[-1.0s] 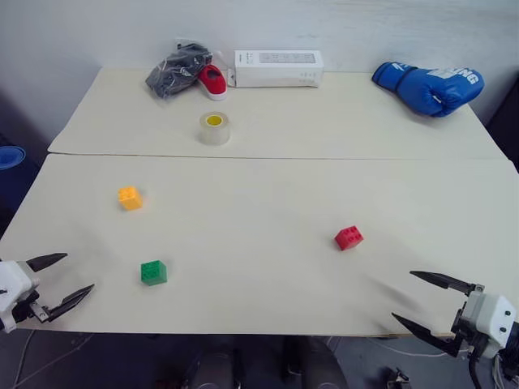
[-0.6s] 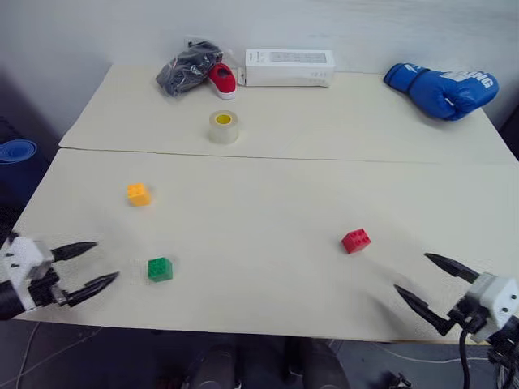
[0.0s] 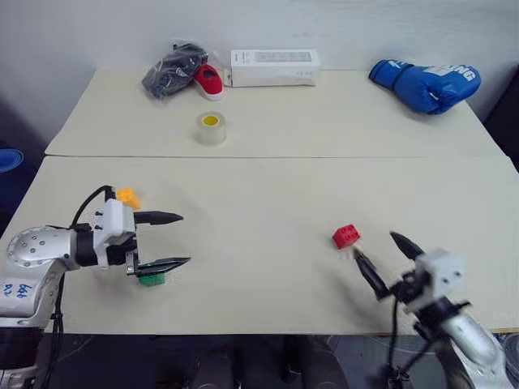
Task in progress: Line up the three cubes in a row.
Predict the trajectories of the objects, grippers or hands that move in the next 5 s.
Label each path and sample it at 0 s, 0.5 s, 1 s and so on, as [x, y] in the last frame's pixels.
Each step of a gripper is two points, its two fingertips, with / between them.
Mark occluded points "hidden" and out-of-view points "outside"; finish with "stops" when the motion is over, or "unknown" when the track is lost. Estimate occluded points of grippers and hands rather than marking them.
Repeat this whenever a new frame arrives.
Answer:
red cube: [346, 236] [349, 234] [316, 233] [303, 245] [303, 245] [303, 245] [307, 245] [307, 245] [305, 244] [303, 244] [311, 245]
green cube: [151, 274] [151, 274] [151, 274] [152, 272] [152, 272] [152, 272] [160, 263] [251, 240] [256, 239] [256, 239] [264, 239]
yellow cube: [127, 199] [127, 199] [127, 199] [129, 198] [129, 198] [129, 198] [134, 195] [134, 195] [132, 196] [130, 197] [140, 193]
left gripper: [183, 218]/[191, 259] [192, 224]/[199, 264] [187, 229]/[195, 268] [168, 232]/[178, 271] [106, 246]/[125, 278] [139, 259]/[151, 293] [159, 256]/[169, 275] [251, 232]/[255, 252] [228, 231]/[233, 254] [193, 232]/[200, 260] [33, 253]/[79, 251]
right gripper: [390, 232]/[354, 248] [357, 220]/[337, 229] [309, 219]/[307, 239] [300, 229]/[303, 253] [328, 219]/[330, 263] [344, 230]/[346, 282] [342, 233]/[341, 284] [363, 231]/[355, 280] [356, 226]/[345, 275] [346, 220]/[334, 267] [327, 202]/[315, 250]

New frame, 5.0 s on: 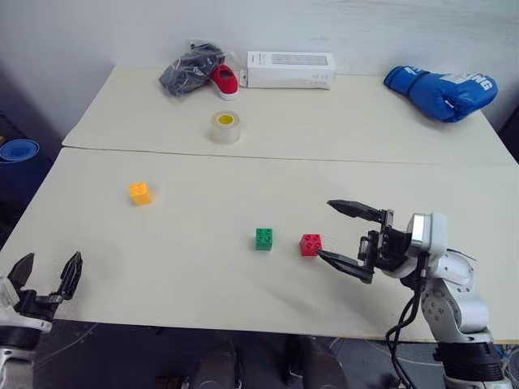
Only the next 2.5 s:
yellow cube: [140, 193] [135, 195] [139, 193] [144, 172] [204, 237] [212, 236]
left gripper: [33, 253]/[79, 251] [118, 191]/[154, 185] [128, 187]/[152, 185] [135, 165]/[157, 165] [211, 228]/[212, 248] [219, 227]/[219, 247]
right gripper: [327, 202]/[315, 250] [320, 206]/[310, 253] [325, 212]/[311, 257] [328, 212]/[314, 257] [362, 207]/[345, 251] [357, 207]/[340, 253]

